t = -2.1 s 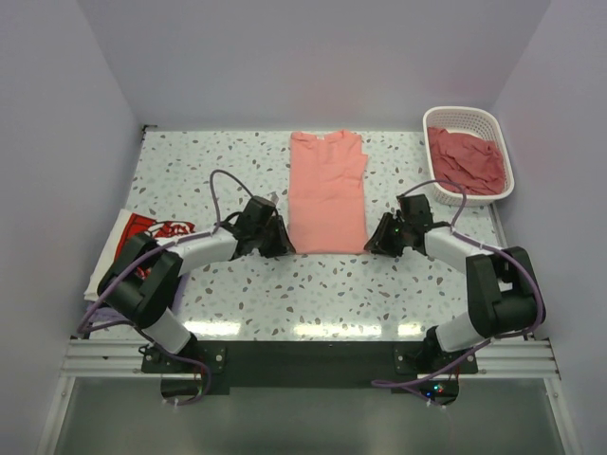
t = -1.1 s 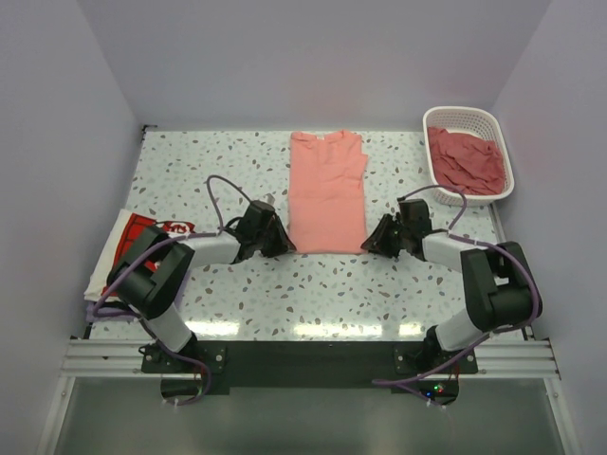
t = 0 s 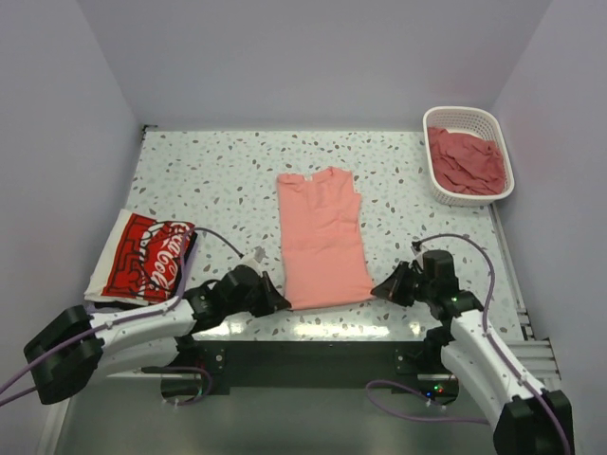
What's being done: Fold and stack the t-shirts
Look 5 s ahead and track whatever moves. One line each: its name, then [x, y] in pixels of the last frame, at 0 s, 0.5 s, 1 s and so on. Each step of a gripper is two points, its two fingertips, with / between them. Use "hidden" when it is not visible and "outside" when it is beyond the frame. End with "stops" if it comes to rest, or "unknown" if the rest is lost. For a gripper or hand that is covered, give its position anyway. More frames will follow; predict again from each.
salmon pink t-shirt: [323, 240] [323, 246] [322, 231] [322, 222] [320, 210] [318, 203] stops
robot's left gripper: [288, 304]/[288, 304] [287, 306]/[287, 306] [286, 257]/[286, 257] [287, 218]/[287, 218] [286, 185]/[286, 185] [272, 179]/[284, 171] [284, 169]/[286, 169] [289, 176]/[289, 176] [277, 174]/[277, 174] [274, 158]/[277, 157] [320, 221]/[322, 220]
robot's right gripper: [372, 292]/[372, 292] [376, 300]/[376, 300] [373, 260]/[373, 260] [360, 214]/[360, 214] [348, 177]/[348, 177] [343, 162]/[354, 171] [338, 162]/[345, 166] [327, 170]/[331, 172] [336, 159]/[341, 162] [347, 154]/[352, 159] [330, 201]/[335, 205]

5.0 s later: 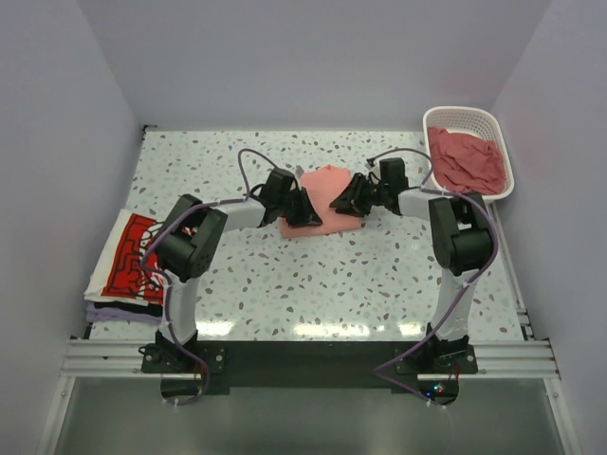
salmon pink t-shirt: [319, 202] [319, 202] [319, 205] [321, 225] [321, 246] [321, 246] [321, 246] [321, 248] [316, 249] [275, 234] [226, 205]
robot's left gripper: [319, 223]/[321, 222] [318, 210]/[320, 209] [304, 211]/[306, 210] [306, 236]/[308, 236] [286, 253]/[300, 250] [257, 263]/[279, 254] [267, 253]/[285, 244] [278, 247]/[284, 244] [276, 250]/[276, 250] [239, 217]/[239, 217] [195, 190]/[195, 189]
robot's right gripper: [331, 205]/[336, 210] [335, 202]/[342, 206] [331, 203]/[338, 207] [339, 226]/[346, 229] [348, 236]/[357, 240] [350, 233]/[360, 237] stops

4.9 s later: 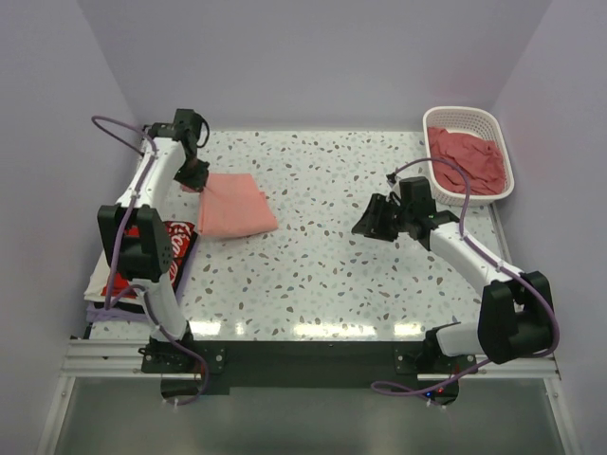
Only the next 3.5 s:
salmon pink t-shirt: [232, 206] [181, 201] [161, 197] [152, 196] [145, 211] [132, 246] stops
robot's left gripper: [202, 191]/[202, 191] [153, 184]/[153, 184] [136, 175]/[136, 175] [124, 165]/[124, 164] [122, 198]/[122, 198] [113, 284]/[125, 249] [127, 267]/[144, 234] [225, 256]/[257, 239]
robot's right gripper: [353, 230]/[364, 234] [353, 231]/[364, 234] [353, 231]/[364, 234] [354, 229]/[364, 232] [352, 228]/[363, 231] [345, 237]/[356, 239] [350, 243]/[361, 244] [357, 241]/[369, 243]

